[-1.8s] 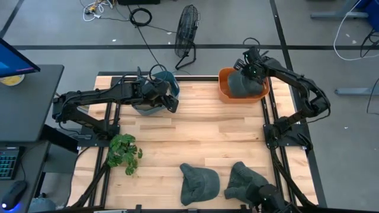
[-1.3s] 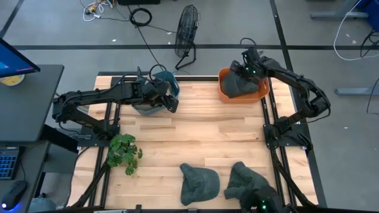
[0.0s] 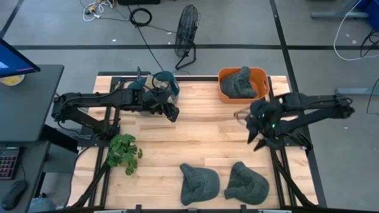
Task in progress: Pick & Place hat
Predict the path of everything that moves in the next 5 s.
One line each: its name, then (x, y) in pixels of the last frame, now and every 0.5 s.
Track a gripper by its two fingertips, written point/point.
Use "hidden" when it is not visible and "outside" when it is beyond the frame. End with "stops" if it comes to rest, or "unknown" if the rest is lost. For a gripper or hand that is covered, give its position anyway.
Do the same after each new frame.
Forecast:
dark green cap: (247, 184) (247, 184) (248, 184) (247, 182) (239, 170) (229, 145) (238, 109) (245, 80) (243, 83) (240, 86) (239, 87)
robot's right gripper: (255, 151)/(249, 144) (261, 176)/(252, 171) (257, 186)/(249, 181) (253, 194)/(246, 189) (246, 186)/(246, 185) (229, 147)/(229, 146) (237, 93)/(237, 92) (246, 76)/(247, 76) (240, 78)/(240, 78) (238, 81)/(239, 82) (234, 79)/(239, 80)

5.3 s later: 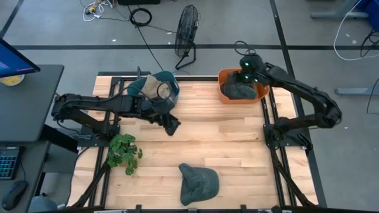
dark green cap: (199, 184) (199, 184) (199, 184) (199, 184) (198, 184) (191, 187) (186, 188) (183, 189) (185, 190) (188, 188) (190, 182)
robot's left gripper: (178, 120)/(180, 123) (176, 138)/(179, 142) (175, 154)/(178, 157) (175, 157)/(179, 159) (174, 161)/(177, 164) (170, 169)/(173, 172) (168, 181)/(172, 183) (166, 191)/(170, 192) (175, 184)/(179, 183) (182, 179)/(186, 178) (188, 170)/(190, 170)
robot's right gripper: (231, 77)/(236, 76) (222, 101)/(224, 98) (223, 144)/(223, 138) (224, 175)/(227, 168) (217, 186)/(221, 180) (207, 188)/(210, 183) (200, 183)/(201, 181) (203, 186)/(204, 183) (202, 189)/(205, 182) (202, 191)/(203, 183) (202, 192)/(201, 183)

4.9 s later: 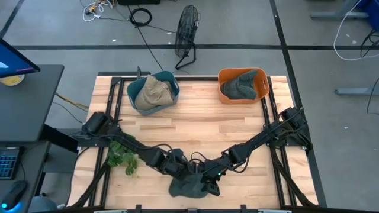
dark green cap: (189, 183) (192, 181) (212, 175) (212, 167) (211, 159) (213, 146) (218, 126) (227, 99) (242, 81) (241, 86) (240, 87)
robot's left gripper: (186, 172)/(190, 171) (191, 170)/(191, 170) (207, 173)/(207, 173) (206, 158)/(206, 158) (210, 147)/(210, 147) (211, 146)/(211, 146) (210, 133)/(212, 139) (205, 112)/(209, 119) (205, 109)/(209, 115) stops
robot's right gripper: (202, 192)/(201, 183) (205, 181)/(204, 173) (209, 160)/(205, 150) (212, 159)/(207, 149) (217, 156)/(213, 147) (214, 150)/(213, 148) (214, 139)/(214, 138) (227, 100)/(227, 100) (242, 78)/(242, 77) (241, 91)/(241, 91) (238, 89)/(242, 86)

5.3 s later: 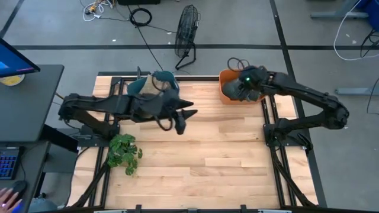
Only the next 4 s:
robot's left gripper: (194, 103)/(198, 110) (165, 96)/(170, 102) (151, 103)/(154, 108) (145, 106)/(146, 110) (142, 107)/(142, 111) (142, 108)/(143, 113) (146, 112)/(146, 117) (148, 119)/(148, 125) (148, 119)/(148, 126)
robot's right gripper: (240, 85)/(245, 80) (247, 84)/(250, 79) (255, 99)/(255, 95) (257, 107)/(256, 103) (254, 111)/(253, 107) (246, 116)/(244, 112) (243, 117)/(242, 114) (241, 118)/(239, 115) (239, 120)/(238, 116)

